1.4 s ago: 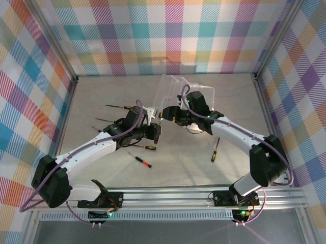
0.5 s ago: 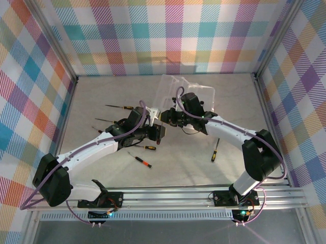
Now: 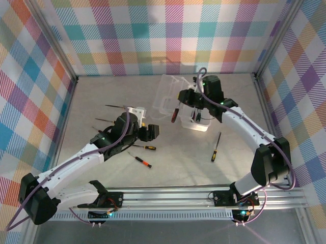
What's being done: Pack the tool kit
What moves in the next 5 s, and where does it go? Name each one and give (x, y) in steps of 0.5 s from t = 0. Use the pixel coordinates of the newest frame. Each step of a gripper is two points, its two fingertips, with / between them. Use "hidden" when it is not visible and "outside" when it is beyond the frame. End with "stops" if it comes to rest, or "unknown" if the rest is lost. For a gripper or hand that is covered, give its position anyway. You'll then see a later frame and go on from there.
red-handled ratchet wrench: (177, 110) (185, 111) (192, 111) (196, 111) stops
file with yellow-black handle: (216, 147) (216, 147) (216, 147) (216, 147) (216, 147) (216, 147) (216, 147) (216, 147) (217, 145) (216, 134) (205, 113)
robot's left gripper: (145, 125)/(158, 127) (124, 142)/(139, 139) (121, 142)/(137, 138) (122, 143)/(138, 140) (124, 143)/(140, 140) (126, 140)/(141, 137) (140, 138)/(153, 136) (143, 138)/(155, 136) (141, 136)/(153, 134) (134, 137)/(148, 135) (113, 140)/(127, 133)
robot's right gripper: (178, 96)/(180, 97) (202, 93)/(203, 94) (198, 101)/(200, 101) (195, 101)/(197, 103) (194, 102)/(198, 104) (209, 95)/(214, 98) (215, 141)/(222, 145) (212, 152)/(218, 154) (214, 155)/(216, 156) (214, 143)/(216, 144) (202, 119)/(204, 120)

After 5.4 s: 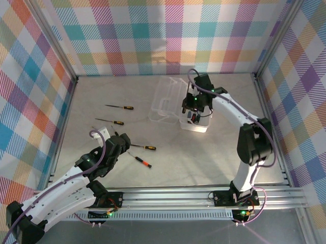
file with yellow-black handle: (186, 98) (179, 98) (172, 98) stops
robot's left gripper: (110, 144)/(124, 137) (107, 145)/(121, 137) (108, 145)/(122, 138) (120, 142)/(133, 136) (139, 147)/(149, 142) (147, 145)/(155, 141) (153, 142)/(160, 139) (146, 147)/(153, 144) (149, 148)/(153, 147) (152, 147)/(156, 146) (146, 154)/(152, 153)
robot's right gripper: (184, 106)/(186, 107) (179, 102)/(181, 103) (175, 103)/(180, 106) (183, 101)/(187, 102) (193, 133)/(199, 134) (201, 132)/(206, 134) stops

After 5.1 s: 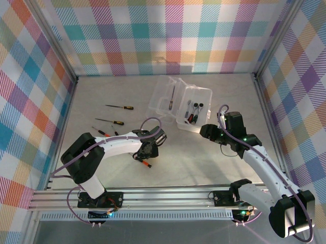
file with yellow-black handle: (147, 144) (148, 143) (165, 131) (183, 129) (186, 130) (185, 126) (182, 111) (180, 100) stops
robot's left gripper: (146, 154)/(152, 154) (148, 154)/(149, 154) (158, 141)/(160, 142) (178, 143)/(180, 143) (181, 143)/(182, 143) (168, 137)/(182, 141) (128, 137)/(147, 135) (119, 141)/(138, 137) (120, 138)/(140, 134) (115, 122)/(125, 115) (122, 108)/(128, 101)
robot's right gripper: (201, 130)/(208, 133) (201, 131)/(208, 133) (192, 128)/(196, 130) (183, 127)/(187, 130) (183, 128)/(184, 128) (186, 119)/(186, 119) (183, 96)/(183, 96) (177, 95)/(181, 98) (182, 93)/(186, 95) (188, 124)/(191, 125) (192, 125)/(196, 125)

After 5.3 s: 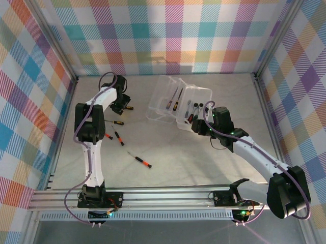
file with yellow-black handle: (120, 107) (120, 106) (122, 109) (136, 112) (152, 122) (168, 129) (173, 131) (174, 129) (175, 124) (182, 109) (185, 100)
robot's left gripper: (122, 112)/(126, 105) (125, 110)/(127, 107) (127, 113)/(128, 112) (135, 115)/(136, 114) (151, 130)/(152, 130) (167, 139)/(168, 139) (171, 140)/(172, 140) (169, 136)/(174, 138) (159, 131)/(174, 135) (145, 126)/(164, 131) (138, 129)/(158, 132)
robot's right gripper: (192, 125)/(197, 126) (193, 125)/(197, 126) (193, 125)/(197, 125) (192, 124)/(197, 125) (185, 124)/(190, 125) (168, 120)/(174, 121) (170, 123)/(171, 123) (173, 122)/(173, 122) (173, 117)/(173, 117) (185, 95)/(185, 95) (186, 89)/(187, 89)

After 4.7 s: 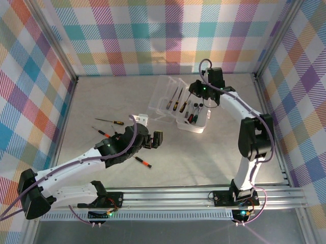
file with yellow-black handle: (110, 121) (110, 121) (110, 121) (110, 121) hidden hidden (110, 121) (111, 120) (112, 116) (126, 111) (143, 106)
robot's left gripper: (140, 129)/(159, 133) (138, 129)/(157, 132) (137, 129)/(157, 133) (129, 127)/(149, 126) (115, 128)/(126, 121) (121, 123)/(126, 117) (120, 126)/(125, 120) (116, 124)/(120, 120) (118, 123)/(120, 122) (129, 120)/(130, 119) (144, 119)/(146, 119)
robot's right gripper: (189, 89)/(189, 89) (185, 91)/(186, 91) (184, 90)/(189, 92) (189, 94)/(194, 97) (188, 123)/(194, 124) (192, 124)/(200, 125) (193, 125)/(201, 126) (193, 125)/(201, 126) (193, 126)/(201, 126) (193, 125)/(201, 126) (190, 125)/(198, 126)

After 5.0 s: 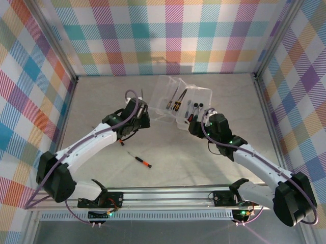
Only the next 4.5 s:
file with yellow-black handle: (143, 106) (167, 118) (179, 123) (183, 119) (188, 98) (185, 102) (184, 103) stops
robot's left gripper: (144, 119)/(145, 119) (166, 131)/(167, 132) (175, 135)/(176, 136) (165, 127)/(179, 133) (123, 131)/(143, 128) (110, 138)/(130, 132) (111, 138)/(131, 132) (115, 137)/(132, 131) (110, 140)/(122, 134) (115, 142)/(123, 138)
robot's right gripper: (190, 125)/(198, 126) (176, 114)/(182, 116) (176, 116)/(177, 116) (183, 113)/(183, 113) (190, 88)/(190, 88) (186, 96)/(187, 96) (188, 93)/(193, 96) (195, 103)/(199, 105) (188, 132)/(195, 133) (191, 128)/(198, 129)

